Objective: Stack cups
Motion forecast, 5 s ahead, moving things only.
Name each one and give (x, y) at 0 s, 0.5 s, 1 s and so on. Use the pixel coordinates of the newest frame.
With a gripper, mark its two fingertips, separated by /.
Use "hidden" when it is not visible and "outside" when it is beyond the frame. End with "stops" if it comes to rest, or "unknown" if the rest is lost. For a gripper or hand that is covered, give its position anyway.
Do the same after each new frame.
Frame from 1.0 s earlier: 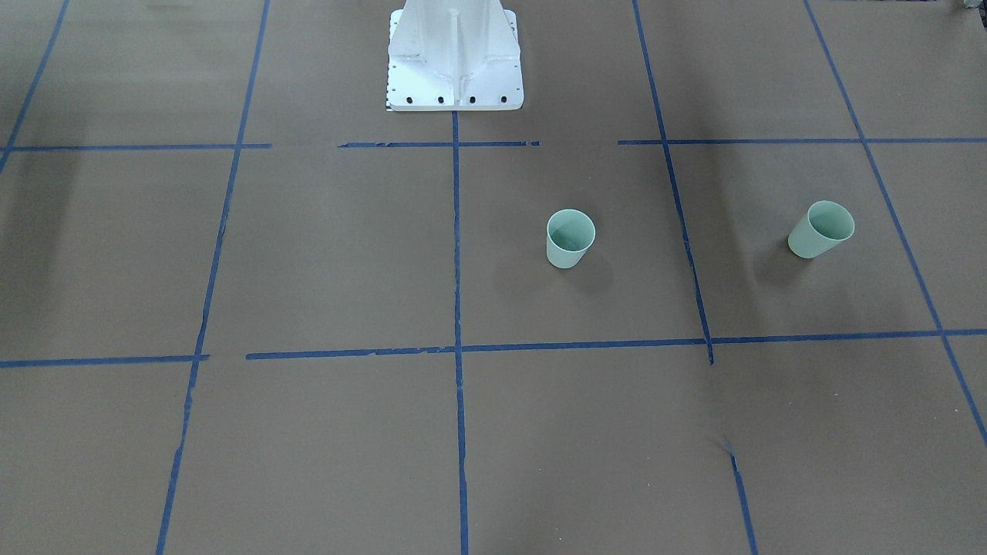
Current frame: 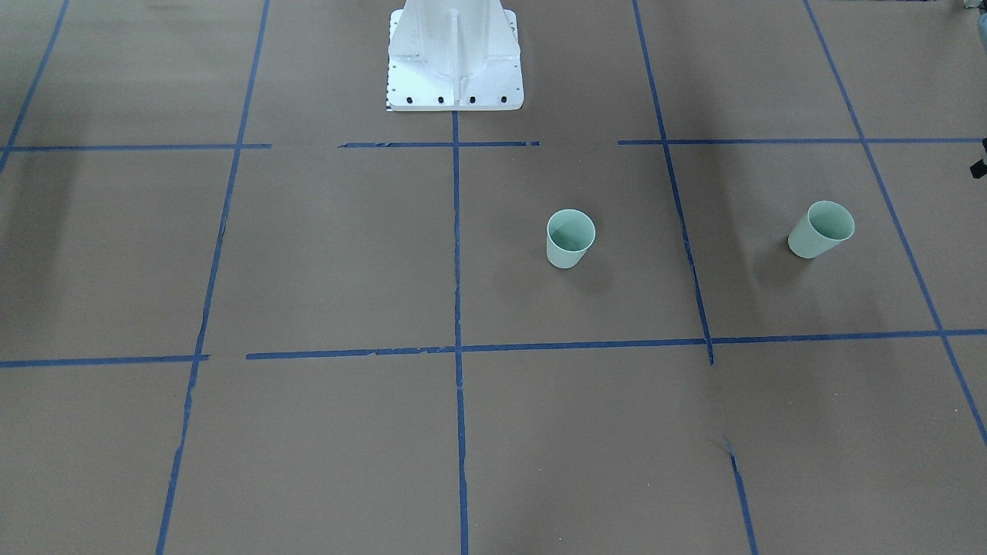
mint green cup: (822, 228) (822, 228) (822, 228) (821, 228) (815, 226) (798, 220) (728, 222) (649, 224) (606, 220) (589, 214) (579, 221)
robot's left gripper: outside/(972, 175) (932, 209)/(883, 203) (898, 219)/(849, 219) (863, 222)/(827, 222) (839, 226)/(834, 226) (827, 218)/(826, 218) (762, 219)/(761, 220) (660, 219)/(658, 220) (623, 212)/(622, 212) (607, 205)/(606, 206) (610, 203)/(595, 208)

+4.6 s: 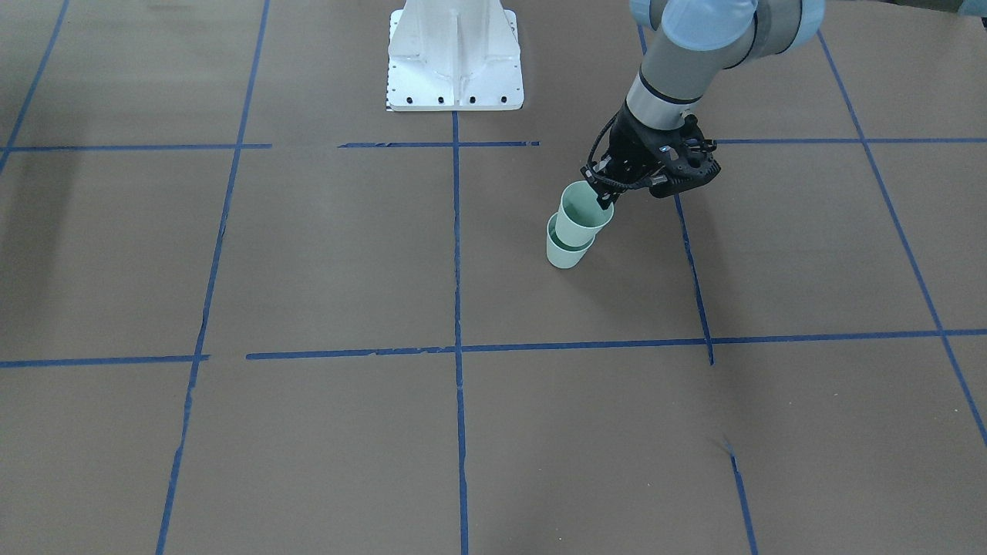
mint green cup: (585, 213) (577, 224) (572, 231) stops
robot's left gripper: (604, 204)/(602, 205) (617, 202)/(590, 210) (656, 197)/(605, 208) (821, 218)/(761, 217) outside/(960, 210) outside outside stops

